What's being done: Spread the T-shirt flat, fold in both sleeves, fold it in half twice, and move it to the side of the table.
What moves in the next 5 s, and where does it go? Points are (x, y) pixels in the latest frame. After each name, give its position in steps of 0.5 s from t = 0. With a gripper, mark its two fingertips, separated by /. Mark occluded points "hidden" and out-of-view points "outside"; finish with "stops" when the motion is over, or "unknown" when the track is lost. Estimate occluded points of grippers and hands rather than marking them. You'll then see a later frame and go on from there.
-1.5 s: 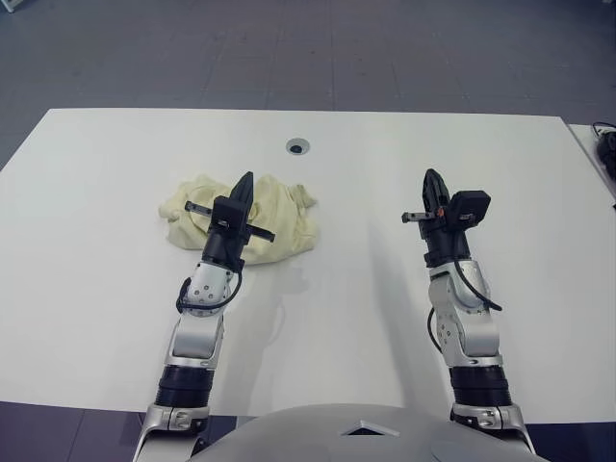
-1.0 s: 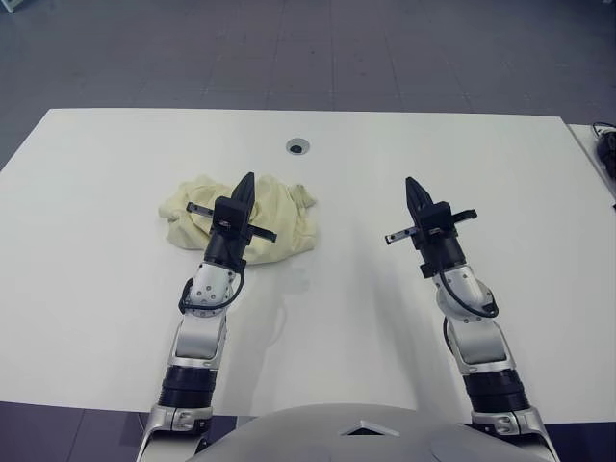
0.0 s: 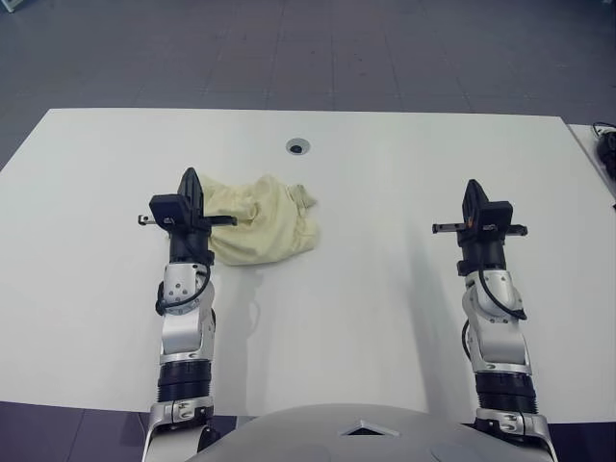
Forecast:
pale yellow T-shirt: (243, 219) (260, 230) (278, 241) (318, 291) (329, 305) (323, 303) (321, 302) (321, 302) (337, 256) (339, 221) (339, 219)
left gripper: (190, 167)/(192, 167) (219, 188)/(228, 199) (249, 208)/(263, 230) (290, 228)/(307, 271) (302, 233)/(320, 282) (274, 221)/(297, 267) (274, 216)/(299, 263) (279, 218)/(303, 265) (237, 161)/(279, 201) (242, 172)/(278, 216) (278, 182)/(292, 231)
right gripper: (474, 179)/(471, 179) (444, 175)/(430, 183) (414, 170)/(390, 188) (371, 227)/(358, 265) (351, 264)/(345, 290) (355, 287)/(353, 295) (345, 262)/(343, 279) (344, 269)/(341, 287) (365, 199)/(364, 205) (371, 277)/(372, 284) (384, 203)/(384, 211)

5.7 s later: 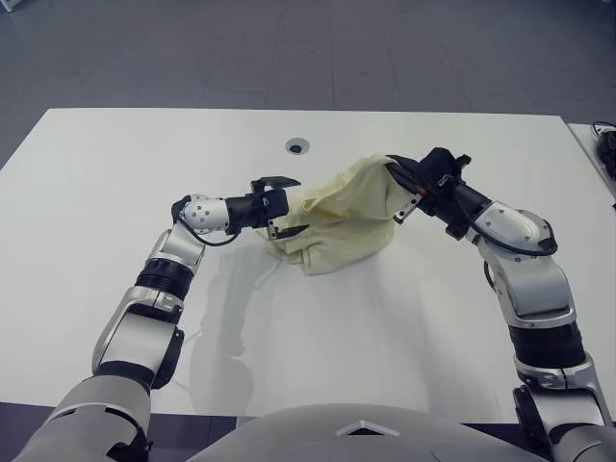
pale yellow T-shirt: (339, 216) (337, 216) (335, 216) (339, 131) (347, 61) (366, 75) (366, 188) (360, 255) (349, 271) (351, 281) (352, 281)
left gripper: (301, 184)/(310, 225) (299, 190)/(305, 212) (297, 195)/(300, 199) outside outside outside (321, 134)/(319, 138) (285, 314)/(284, 319) (271, 324)/(270, 333) (279, 233)/(285, 264) (281, 240)/(288, 264)
right gripper: (386, 155)/(385, 165) (385, 158)/(384, 167) (383, 161)/(382, 169) outside outside outside (413, 190)/(412, 199) (401, 324)/(401, 331) (395, 325)/(394, 337) (394, 289)/(393, 319) (396, 277)/(389, 314)

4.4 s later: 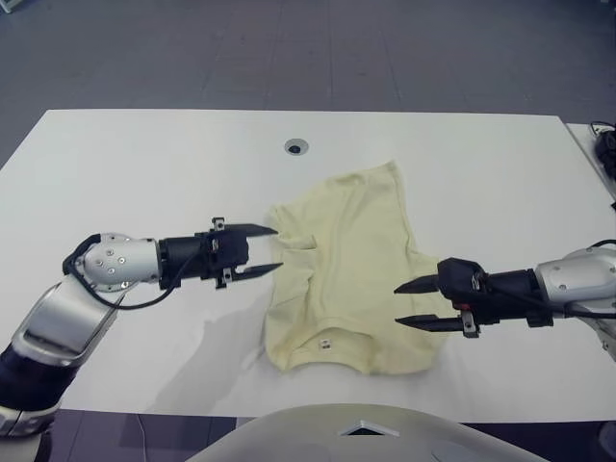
pale yellow T-shirt: (351, 281) (352, 281) (352, 282) (352, 282) (352, 282) (346, 284) (340, 284) (339, 282) (346, 275) (350, 266) (348, 265)
left gripper: (279, 232)/(284, 264) (281, 239)/(288, 264) (283, 246)/(291, 264) (285, 252)/(294, 263) (288, 256)/(294, 260) (243, 258)/(249, 260) (212, 247)/(221, 253) (221, 200)/(238, 220) (256, 190)/(275, 226) (266, 172)/(289, 205) (250, 171)/(284, 187)
right gripper: (394, 292)/(394, 320) (396, 280)/(390, 315) (398, 268)/(386, 309) (400, 258)/(383, 305) (400, 260)/(385, 307) (409, 256)/(390, 299) (409, 257)/(388, 299) (410, 254)/(391, 298) (414, 245)/(399, 293) (412, 243)/(398, 291) (407, 243)/(394, 292)

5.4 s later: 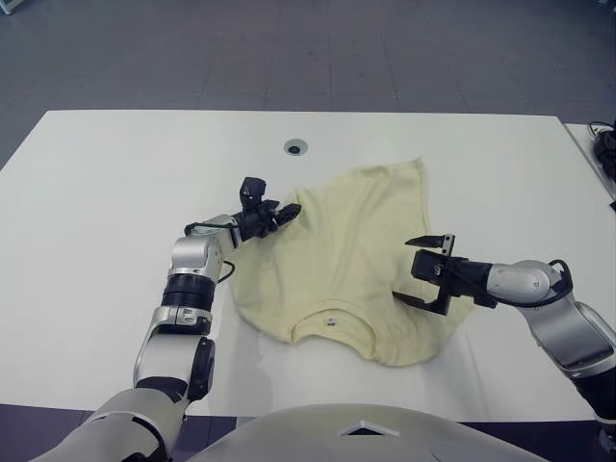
pale yellow T-shirt: (348, 265) (352, 263) (354, 272) (354, 273) (354, 274) (351, 278) (342, 282) (337, 283) (342, 274) (346, 263) (344, 256)
left gripper: (280, 202)/(301, 206) (312, 192)/(326, 198) (335, 249)/(340, 257) (314, 176)/(325, 202) (278, 169)/(289, 212) (264, 150)/(263, 197) (270, 74)/(262, 147) (266, 120)/(275, 185) (251, 211)/(265, 260) (243, 237)/(249, 287) (239, 229)/(247, 279)
right gripper: (404, 243)/(392, 292) (401, 244)/(389, 292) (401, 244)/(388, 292) (400, 244)/(387, 292) (401, 243)/(391, 292) (411, 237)/(413, 287) (404, 219)/(403, 271) (406, 184)/(390, 233) (410, 155)/(389, 200) (417, 136)/(393, 178) (440, 118)/(405, 157)

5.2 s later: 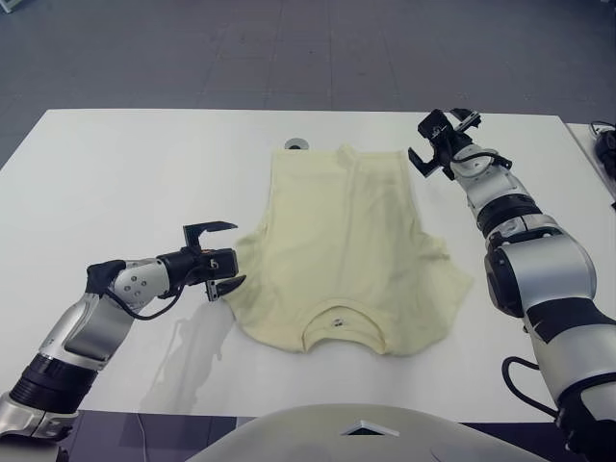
pale yellow T-shirt: (343, 253) (346, 254) (356, 256) stops
left gripper: (238, 226)/(246, 275) (242, 224)/(249, 273) (242, 219)/(255, 268) (227, 219)/(254, 263) (201, 247)/(232, 271) (210, 274)/(229, 279) (223, 277)/(234, 280) (242, 272)/(246, 274) (276, 266)/(280, 269) (282, 254)/(290, 262) (269, 238)/(284, 254)
right gripper: (449, 111)/(409, 148) (445, 151)/(407, 183) (471, 135)/(424, 164) (491, 152)/(432, 171) (500, 246)/(451, 248) (491, 284)/(466, 281) (484, 279)/(473, 277) (475, 273)/(469, 273) (440, 264)/(432, 265) (422, 256)/(410, 260) (417, 248)/(399, 256)

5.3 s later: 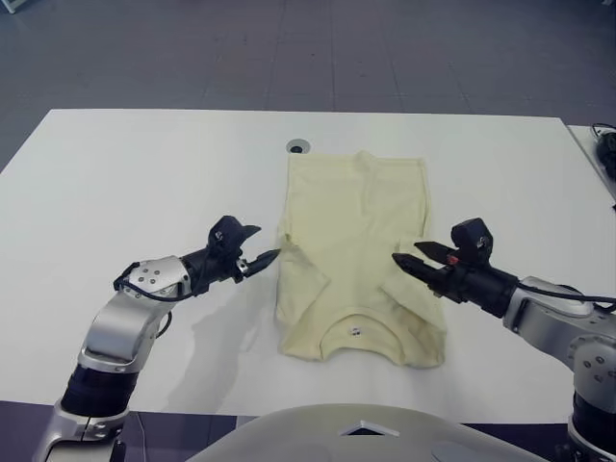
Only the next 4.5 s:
pale yellow T-shirt: (359, 260) (359, 260) (358, 237) (354, 233) (355, 235) (354, 238) stops
left gripper: (262, 228)/(281, 249) (264, 215)/(293, 247) (268, 192)/(298, 222) (263, 198)/(293, 234) (265, 238)/(292, 280) (259, 240)/(285, 284) (259, 246)/(280, 292) (266, 258)/(279, 306) (262, 272)/(274, 324) (272, 268)/(279, 318)
right gripper: (414, 244)/(392, 254) (451, 276)/(412, 307) (444, 239)/(406, 274) (453, 232)/(410, 261) (461, 249)/(421, 285) (470, 247)/(425, 281) (474, 251)/(427, 284) (471, 263)/(427, 297) (472, 276)/(437, 321) (443, 267)/(417, 317)

